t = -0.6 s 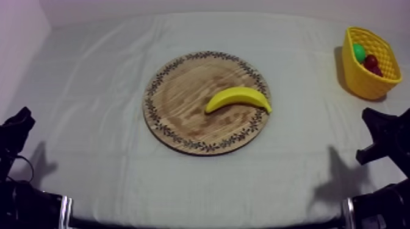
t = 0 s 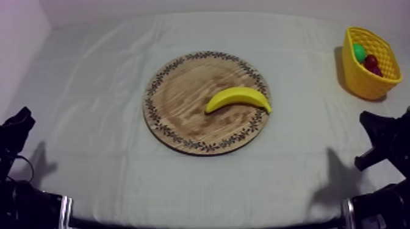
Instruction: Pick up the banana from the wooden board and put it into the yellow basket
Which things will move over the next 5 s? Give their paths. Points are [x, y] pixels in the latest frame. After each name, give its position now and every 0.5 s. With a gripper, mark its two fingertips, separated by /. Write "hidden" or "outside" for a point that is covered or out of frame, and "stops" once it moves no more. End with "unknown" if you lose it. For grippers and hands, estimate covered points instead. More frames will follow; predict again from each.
yellow banana: [238, 98] [238, 98] [238, 98] [238, 98] [238, 98] [238, 98] [238, 98] [238, 98] [244, 89] [288, 24] [349, 9]
robot's right gripper: [358, 116]/[358, 116] [373, 93]/[374, 93] [361, 34]/[362, 34] [292, 22]/[292, 22] [271, 56]/[281, 37] [245, 86]/[260, 58] [234, 113]/[248, 86] [233, 113]/[245, 93] [242, 101]/[248, 89] [284, 43]/[294, 34] [338, 22]/[351, 20]

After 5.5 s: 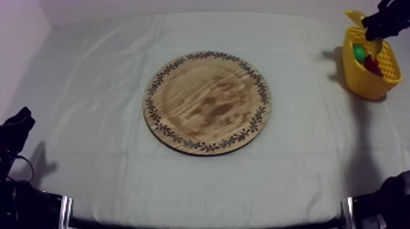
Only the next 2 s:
yellow banana: [368, 31] [363, 63] stops
robot's right gripper: [358, 42]/[371, 43] [355, 47]/[383, 52] [363, 42]/[386, 44] [384, 59]/[386, 59] [364, 113]/[365, 113]

